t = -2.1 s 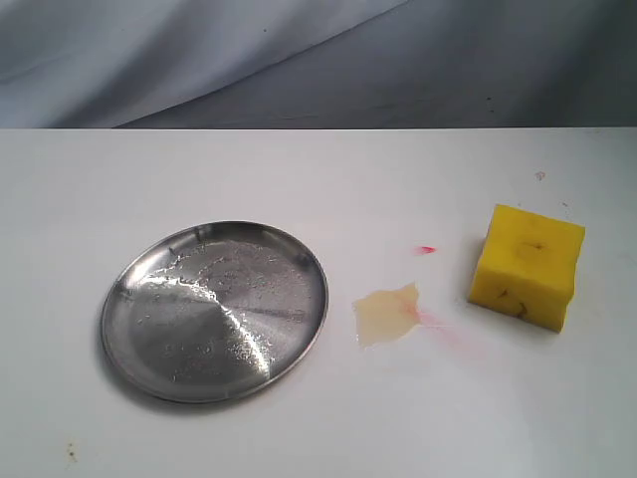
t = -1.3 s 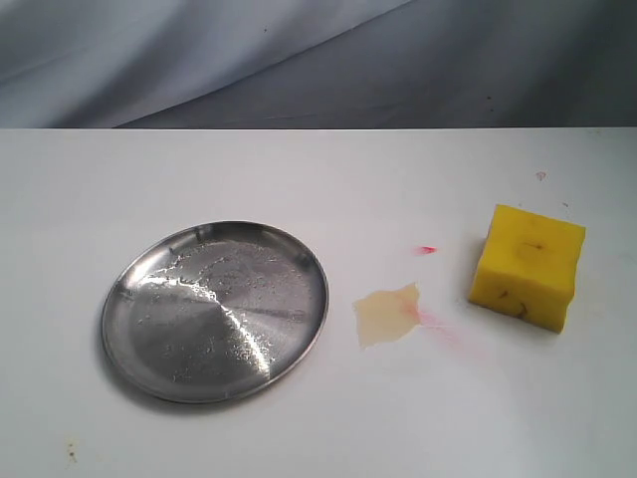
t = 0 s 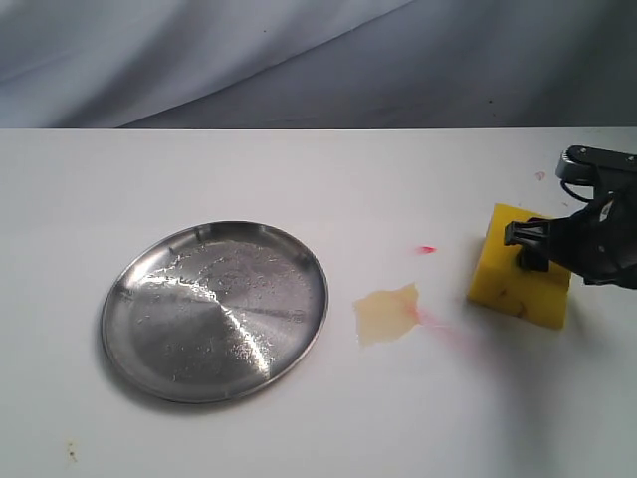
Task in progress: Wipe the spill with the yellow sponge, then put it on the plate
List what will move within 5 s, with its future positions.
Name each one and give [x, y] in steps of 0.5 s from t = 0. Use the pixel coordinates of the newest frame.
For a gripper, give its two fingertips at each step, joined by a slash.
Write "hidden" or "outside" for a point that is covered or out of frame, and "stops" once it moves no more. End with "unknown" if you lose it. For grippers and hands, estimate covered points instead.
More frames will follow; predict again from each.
yellow sponge: [524, 266] [535, 273] [448, 283] [409, 305] [396, 314] [458, 292] [418, 312] [416, 313] [444, 302] [401, 328] [494, 293]
robot's right gripper: [522, 264]/[585, 276] [547, 278]/[556, 279] [453, 280]/[461, 279] [409, 303]/[416, 301] [387, 319]/[394, 317] [474, 293]/[481, 293] [419, 315]/[426, 313] [394, 329]/[400, 326] [469, 301]/[476, 301] [382, 344]/[389, 342] [507, 305]/[514, 305]

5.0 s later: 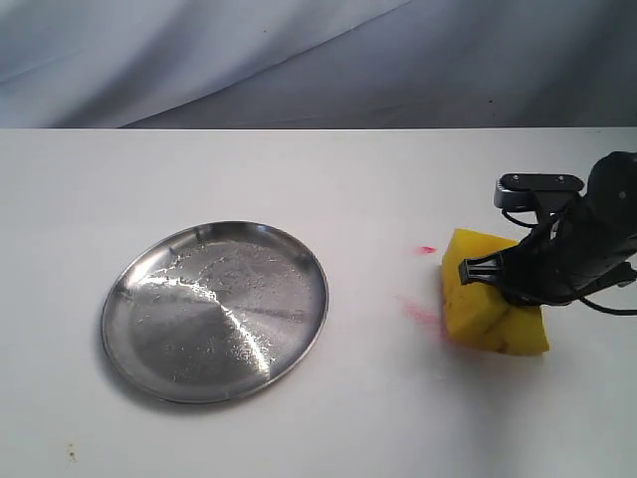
yellow sponge: [494, 293] [386, 346] [469, 311] [347, 240] [235, 216] [246, 295] stops
robot's right gripper: [507, 305]/[514, 305] [388, 352]/[394, 350] [480, 327]/[487, 327] [352, 241]/[359, 241] [243, 217]/[250, 217] [216, 273]/[278, 264] [306, 200]/[322, 197] [400, 230]/[400, 230] [581, 264]/[581, 264] outside outside

